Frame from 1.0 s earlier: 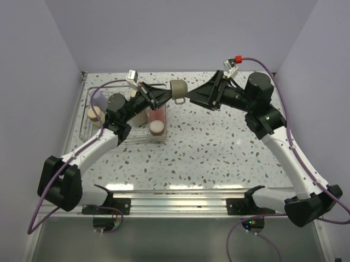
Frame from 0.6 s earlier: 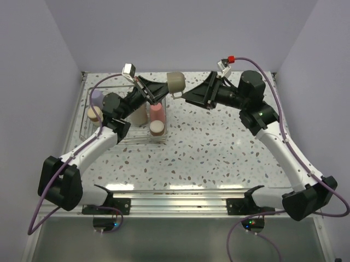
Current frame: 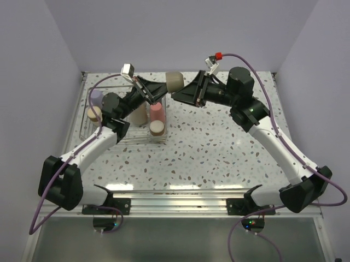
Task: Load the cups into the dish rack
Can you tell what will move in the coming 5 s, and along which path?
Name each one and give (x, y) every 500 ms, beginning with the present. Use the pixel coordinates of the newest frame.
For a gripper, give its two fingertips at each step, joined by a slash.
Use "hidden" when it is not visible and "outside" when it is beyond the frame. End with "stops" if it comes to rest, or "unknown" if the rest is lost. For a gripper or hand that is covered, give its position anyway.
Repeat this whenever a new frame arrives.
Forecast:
small olive-gray mug: (175, 82) (171, 80) (160, 85) (141, 99) (137, 111) (137, 122) (136, 127) (135, 131) (135, 131) hidden hidden
robot's left gripper: (172, 84)/(172, 84) (169, 84)/(169, 84) (144, 88)/(148, 78) (107, 106)/(122, 95) (100, 115)/(115, 104) (103, 120)/(118, 109) (105, 122)/(119, 112) (104, 121)/(119, 112) (104, 121)/(119, 111) (104, 118)/(119, 109) (104, 118)/(119, 108)
robot's right gripper: (172, 95)/(174, 97) (172, 93)/(173, 94) (172, 83)/(173, 84) (148, 105)/(150, 104) (141, 118)/(144, 117) (141, 127)/(143, 126) (140, 131)/(142, 130) (140, 136)/(142, 135) (135, 137)/(143, 133) (134, 139)/(145, 133) (134, 140)/(145, 133)

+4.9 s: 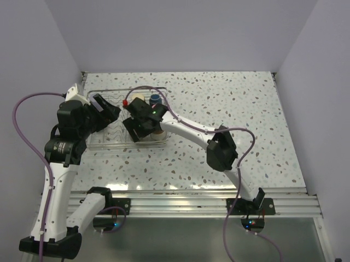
small olive-gray mug: hidden (136, 134) (136, 134) (136, 134) (136, 134) (136, 134) (135, 132) (135, 130) (135, 127) (137, 124) (137, 124)
wire dish rack: (126, 117) (126, 117) (126, 117) (126, 117) (126, 117) (126, 117) (125, 116) (126, 114) (127, 112) (129, 109) (129, 109)
lavender cup: (100, 103) (100, 103) (100, 103) (100, 103) (100, 103) (100, 102) (101, 100) (103, 97) (105, 94) (109, 89) (109, 89)
cream cup with tan band: hidden (97, 120) (97, 120) (97, 120) (97, 120) (97, 119) (97, 116) (99, 113) (101, 109) (103, 104) (103, 104)
tall beige cup: hidden (139, 115) (139, 115) (139, 115) (139, 115) (139, 114) (139, 113) (140, 111) (141, 109) (143, 106) (143, 106)
cream cup with tan band: (138, 102) (138, 102) (138, 102) (138, 102) (138, 102) (139, 102) (139, 100) (141, 99) (144, 97) (147, 94) (147, 94)
dark blue cup: (156, 102) hidden (156, 102) (156, 102) (156, 102) (156, 101) (156, 100) (158, 99) (160, 98) (162, 96) (162, 96)
robot's left gripper: (104, 118)/(119, 108) (102, 116)/(118, 107) (90, 98)/(110, 88) (87, 97)/(108, 87) (85, 138)/(104, 128) (89, 144)/(107, 136) (88, 141)/(106, 133) (89, 134)/(107, 126) (90, 129)/(110, 123) (95, 123)/(114, 119) (99, 119)/(118, 116)
robot's right gripper: (134, 140)/(146, 133) (136, 133)/(149, 125) (183, 142)/(197, 132) (204, 153)/(220, 144) (218, 163)/(233, 152) (217, 165)/(231, 155) (208, 163)/(224, 154) (205, 161)/(221, 151) (206, 158)/(223, 149) (204, 159)/(221, 150) (207, 156)/(225, 148)

